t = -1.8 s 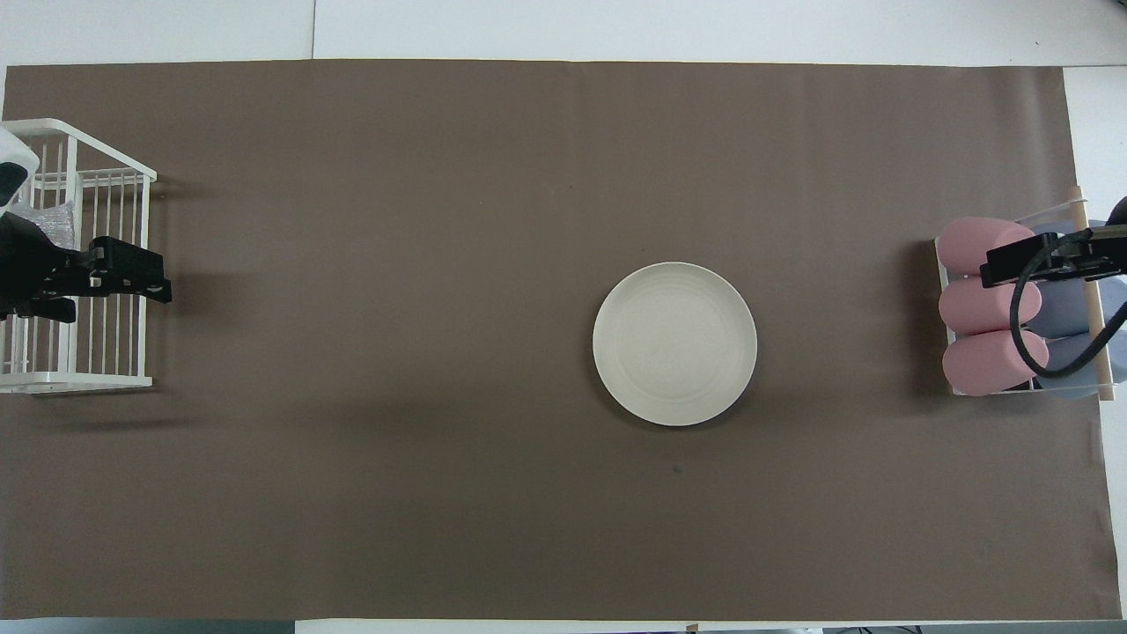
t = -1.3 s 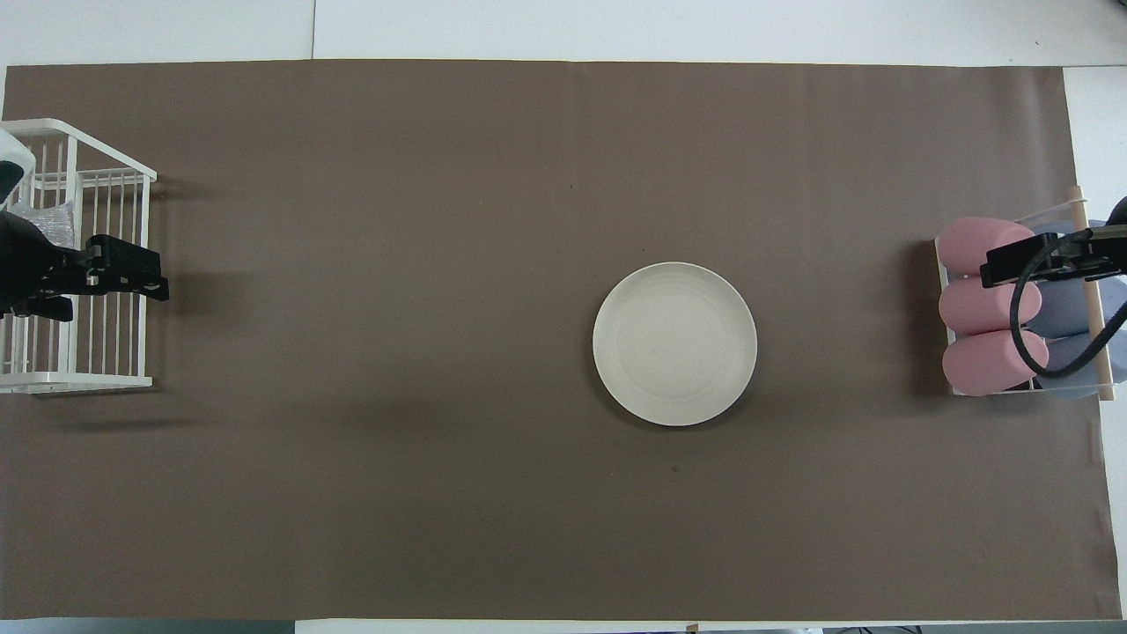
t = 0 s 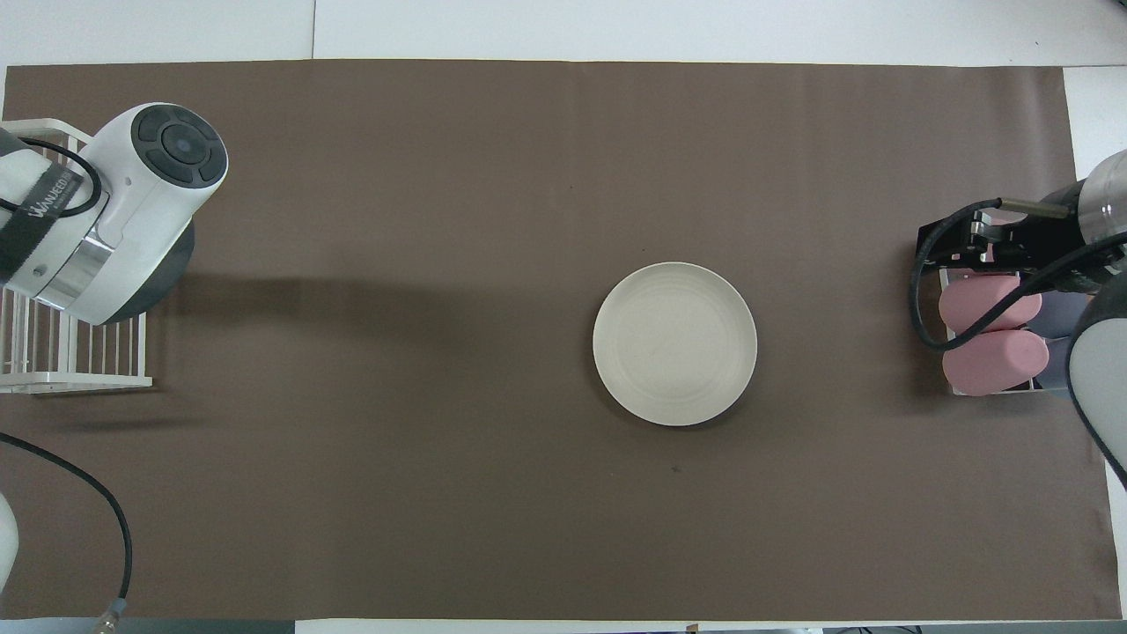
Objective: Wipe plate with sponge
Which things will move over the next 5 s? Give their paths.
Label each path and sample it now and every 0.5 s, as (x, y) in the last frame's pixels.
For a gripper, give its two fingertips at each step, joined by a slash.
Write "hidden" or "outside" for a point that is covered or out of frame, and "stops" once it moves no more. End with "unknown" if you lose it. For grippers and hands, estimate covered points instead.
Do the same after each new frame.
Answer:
silver mesh sponge: hidden hidden hidden hidden hidden (326, 253) (410, 297) (430, 332) (436, 342) stops
robot's left gripper: (111, 234)/(15, 224) (99, 234)/(11, 227) (54, 234)/(43, 233) (67, 226)/(62, 226) (174, 222)/(170, 224) (319, 226)/(316, 229) (400, 285)/(399, 288) (420, 322)/(420, 324) (427, 331)/(427, 333) stops
robot's right gripper: (1020, 281)/(922, 263) (986, 303)/(899, 251) (897, 342)/(821, 267) (754, 361)/(710, 272) (666, 357)/(635, 270) (546, 361)/(537, 280) (495, 362)/(490, 279) (475, 375)/(467, 292) (472, 369)/(465, 287) (471, 362)/(465, 303) (468, 350)/(465, 318)

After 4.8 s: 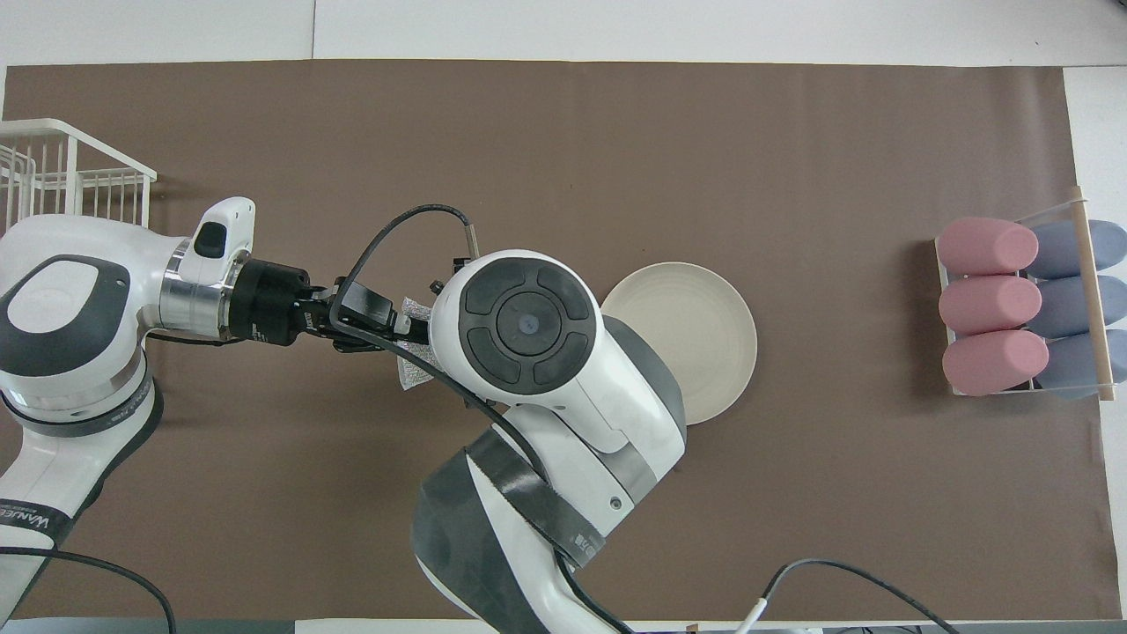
silver mesh sponge: (439, 340) (440, 341) (463, 341) (545, 330) (585, 354) (638, 361) (674, 354) (656, 365) (657, 364) (682, 350) (655, 363)
robot's left gripper: (429, 332)/(429, 334) (429, 333)/(429, 334) (433, 332)/(431, 343) (421, 325)/(412, 355) (388, 355)/(365, 376) (368, 357)/(339, 374) (361, 351)/(332, 370) (360, 349)/(331, 369) stops
robot's right gripper: (468, 351)/(465, 316) (466, 341)/(465, 331) (477, 341)/(476, 332) (569, 314)/(566, 306) (619, 350)/(615, 344) (653, 352)/(649, 346) (698, 332)/(693, 327) (652, 354)/(648, 348) (652, 354)/(648, 348) (710, 326)/(705, 320) (650, 355)/(646, 349)

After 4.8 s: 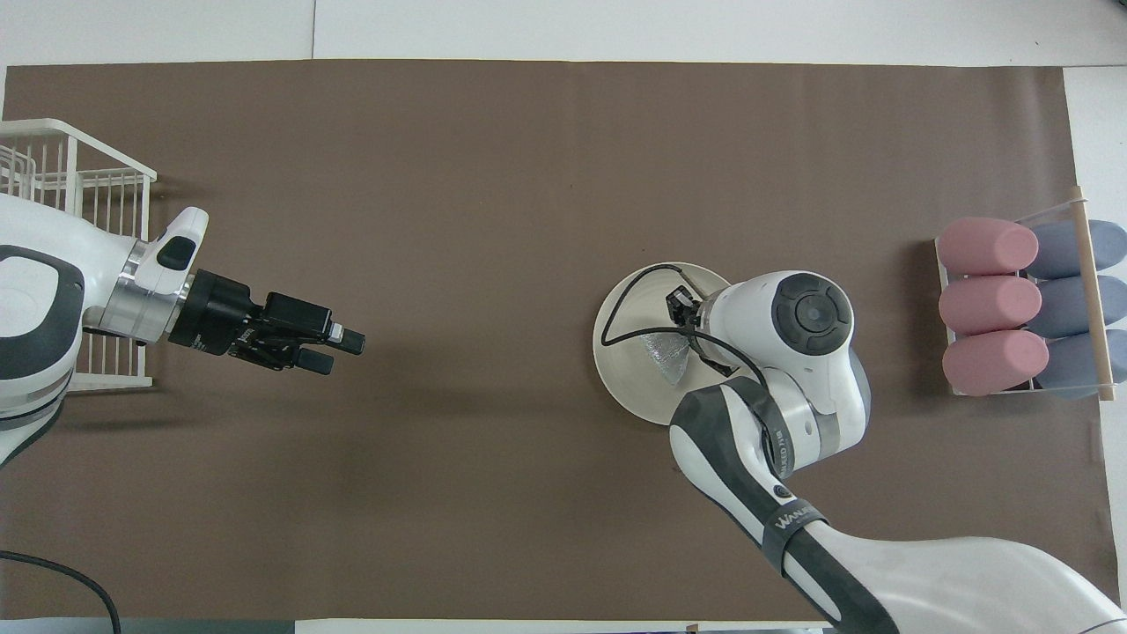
silver mesh sponge: (673, 352) (626, 380) (590, 367) hidden hidden hidden hidden (491, 359) (486, 354) (459, 355) (431, 356)
robot's left gripper: (358, 344)/(329, 363) (357, 342)/(328, 362) (357, 341)/(328, 361) (371, 336)/(350, 349) (383, 344)/(379, 356) (451, 351)/(440, 360) (462, 362)/(459, 363) (460, 362)/(460, 363) (456, 358)/(455, 358) (434, 353)/(433, 353) (412, 348)/(410, 349)
robot's right gripper: (685, 336)/(681, 330) (641, 361)/(637, 355) (599, 350)/(597, 343) (525, 357)/(524, 348) (508, 364)/(507, 355) (508, 363)/(507, 354) (509, 362)/(508, 353) (513, 362)/(511, 346) (555, 364)/(537, 287) (708, 312)/(646, 251) (883, 298)/(794, 264)

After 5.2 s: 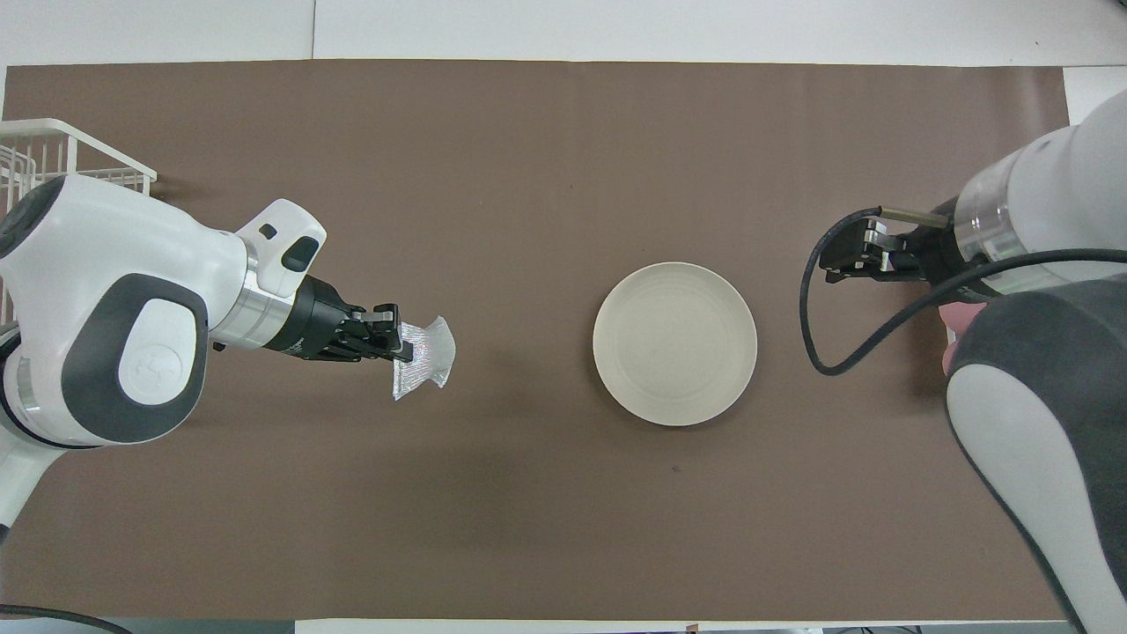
silver mesh sponge: (423, 356) (374, 370) (328, 379) hidden hidden (14, 229) hidden hidden hidden hidden hidden
robot's left gripper: (406, 351)/(404, 352) (376, 355)/(373, 356) (245, 372)/(241, 373) (142, 366)/(138, 366) (71, 291)/(67, 291) (38, 240)/(35, 240) (50, 238)/(47, 238) (69, 242)/(60, 241) (102, 246)/(31, 235) (114, 247)/(29, 234) (117, 238)/(12, 232)
robot's right gripper: (929, 292)/(834, 273) (1012, 293)/(915, 290) (1014, 298)/(918, 300) (1042, 293)/(946, 293) (1053, 292)/(958, 293) stops

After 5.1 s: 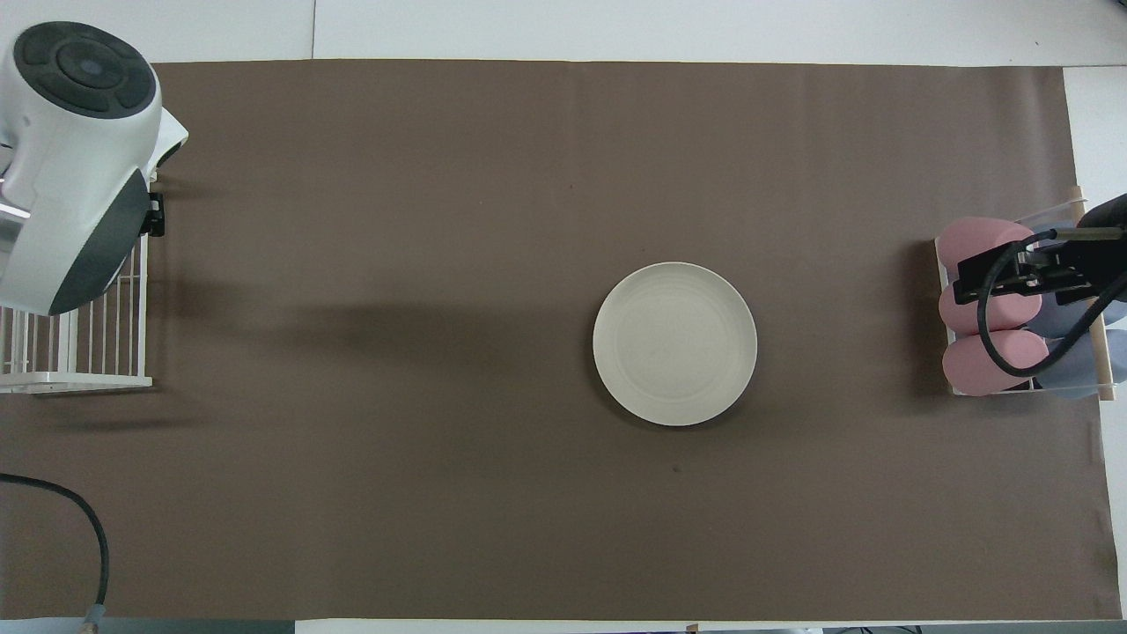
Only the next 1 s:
robot's left gripper: (115, 236)/(7, 234) (101, 246)/outside (101, 297)/outside

